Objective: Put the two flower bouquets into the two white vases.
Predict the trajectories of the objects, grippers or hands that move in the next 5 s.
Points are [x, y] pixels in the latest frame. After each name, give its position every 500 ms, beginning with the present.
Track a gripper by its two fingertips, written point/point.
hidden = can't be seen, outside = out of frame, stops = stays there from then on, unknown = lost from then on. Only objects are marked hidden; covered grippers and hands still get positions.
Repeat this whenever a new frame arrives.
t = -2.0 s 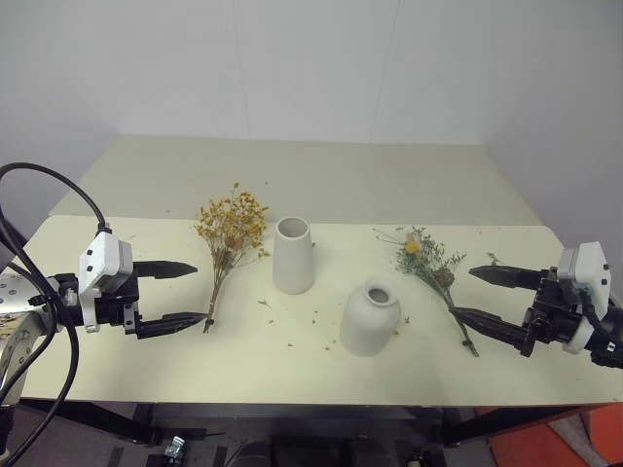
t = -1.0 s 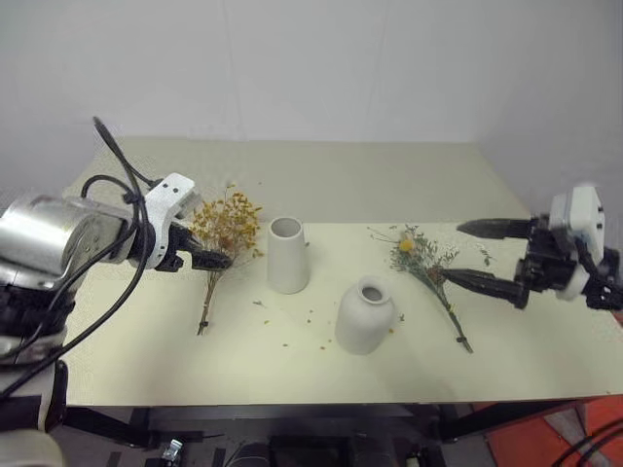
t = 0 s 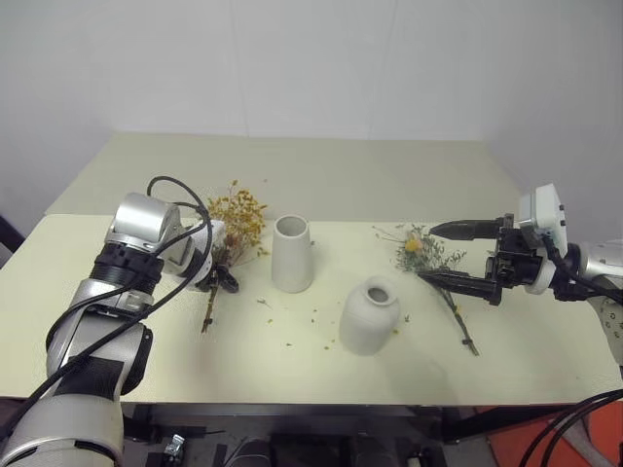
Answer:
yellow flower bouquet: [230, 243] [238, 232] [218, 91] [265, 52] [296, 86] [305, 132] [313, 177] [307, 179] stops
left gripper: [226, 274]/[237, 290] [223, 267]/[226, 270] [234, 158]/[238, 161] [285, 126]/[289, 130] [304, 152]/[312, 159] [295, 169]/[314, 185] [286, 186]/[315, 211] [276, 218]/[298, 253] [292, 238]/[305, 283] [335, 244]/[341, 289] [360, 249]/[362, 294]
right gripper: [428, 231]/[416, 272] [426, 233]/[415, 275] [412, 230]/[401, 271] [406, 226]/[393, 267] [405, 228]/[392, 269] [406, 228]/[392, 269] [407, 229]/[393, 269] [415, 228]/[400, 268] [435, 232]/[417, 268] [452, 268]/[436, 289] [449, 300]/[439, 310]

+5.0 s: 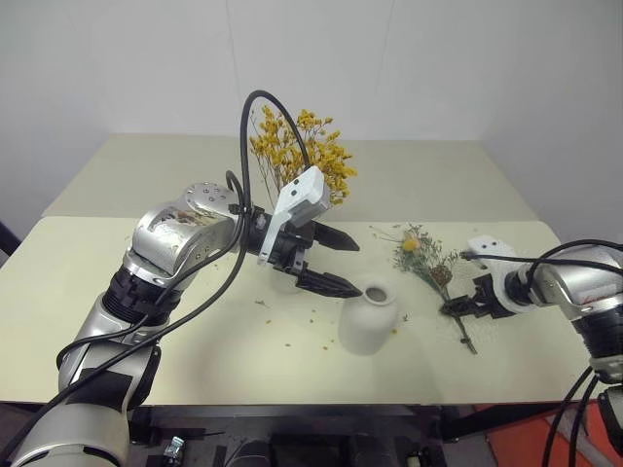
green bouquet with pine cone: [432, 272] [434, 270] [456, 213] [499, 107] [425, 125] [382, 165] [375, 206] [374, 214] [375, 214] [366, 204] [365, 233]
left gripper: [360, 249]/[362, 294] [357, 249]/[360, 293] [349, 249]/[353, 294] [341, 256]/[342, 302] [338, 262]/[338, 307] [337, 266]/[335, 312] [335, 267]/[333, 314] [336, 264]/[334, 311] stops
right gripper: [449, 300]/[439, 310] [444, 295]/[441, 299] [458, 245]/[455, 249] [457, 172]/[453, 176] [393, 202]/[389, 206] [374, 238]/[368, 242] [392, 249]/[379, 275] [396, 252]/[382, 281] [380, 246]/[368, 271] [380, 243]/[380, 270] [397, 264]/[399, 293]

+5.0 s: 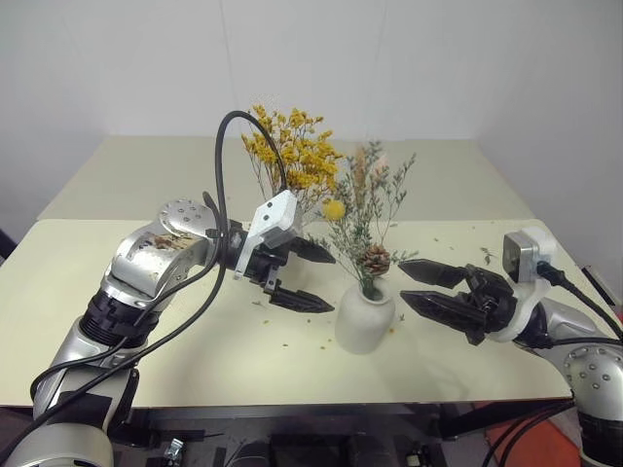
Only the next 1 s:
left gripper: [336, 262]/[335, 308] [297, 267]/[298, 312] [241, 258]/[251, 304]
right gripper: [397, 264]/[399, 293] [434, 264]/[425, 293] [460, 258]/[447, 289]

